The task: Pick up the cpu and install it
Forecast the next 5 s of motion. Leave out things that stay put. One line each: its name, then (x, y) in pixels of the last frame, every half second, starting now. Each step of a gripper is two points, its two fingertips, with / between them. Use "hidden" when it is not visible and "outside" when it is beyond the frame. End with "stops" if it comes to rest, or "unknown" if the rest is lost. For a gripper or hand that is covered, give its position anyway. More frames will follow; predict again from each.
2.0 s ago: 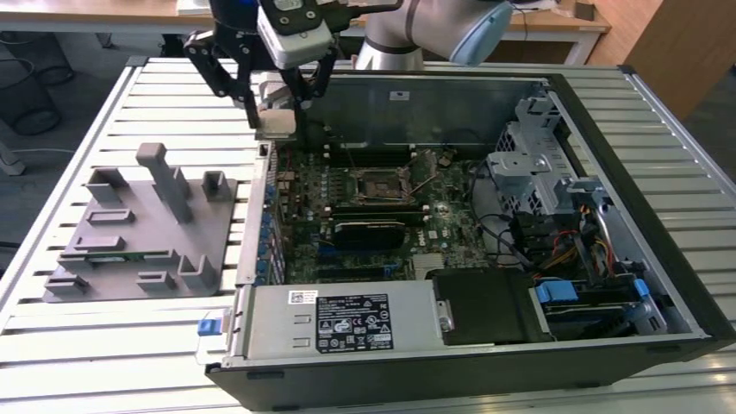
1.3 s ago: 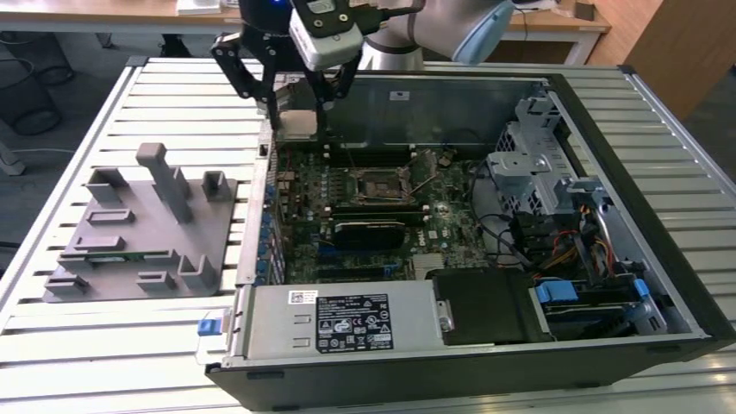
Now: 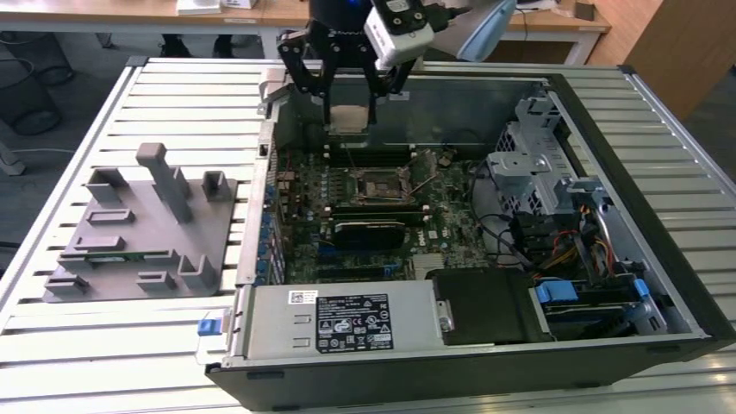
square silver CPU: (348, 120) (361, 118) (370, 117) (378, 117) (387, 117) stops
gripper: (367, 135)/(332, 136) (379, 133)/(343, 134) (386, 132)/(351, 133) (394, 132)/(360, 132) (403, 132)/(368, 132) (404, 132)/(370, 132) stops

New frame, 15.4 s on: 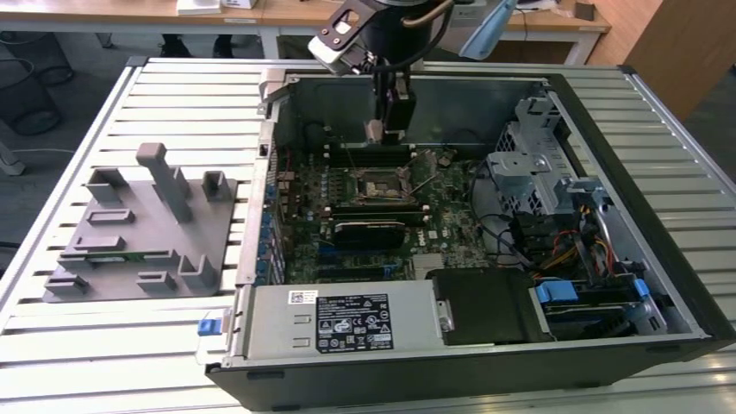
square silver CPU: (385, 131) (385, 134) (385, 136) (384, 139) (384, 141) (384, 143) (384, 146) (383, 150) (383, 153) (383, 156) (382, 159)
gripper: (387, 156)/(382, 135) (387, 161)/(381, 139) (386, 162)/(381, 141) (387, 163)/(382, 142) (387, 165)/(382, 144) (387, 167)/(382, 146) (386, 170)/(382, 149) (387, 174)/(381, 153) (386, 178)/(381, 157) (386, 181)/(380, 160) (385, 184)/(380, 163)

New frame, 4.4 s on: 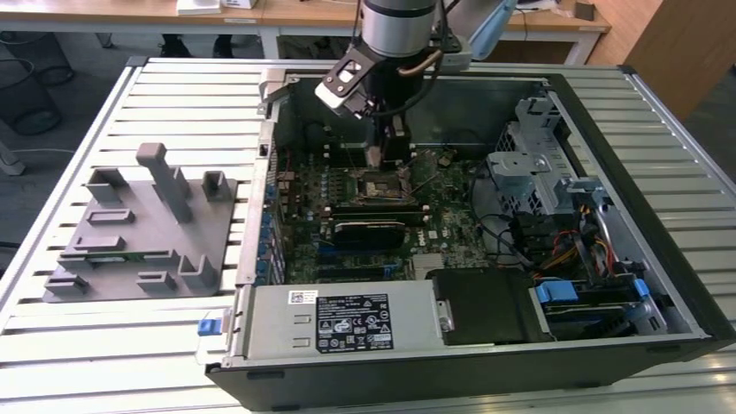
square silver CPU: (383, 155) (382, 159) (382, 161) (382, 163) (382, 166) (382, 169) (381, 172) (381, 174) stops
gripper: (386, 180)/(381, 160) (386, 183)/(380, 163) (385, 185)/(380, 164) (385, 187)/(380, 166) (385, 190)/(380, 170) (384, 193)/(380, 173) (384, 195)/(380, 175) (383, 198)/(380, 178) stops

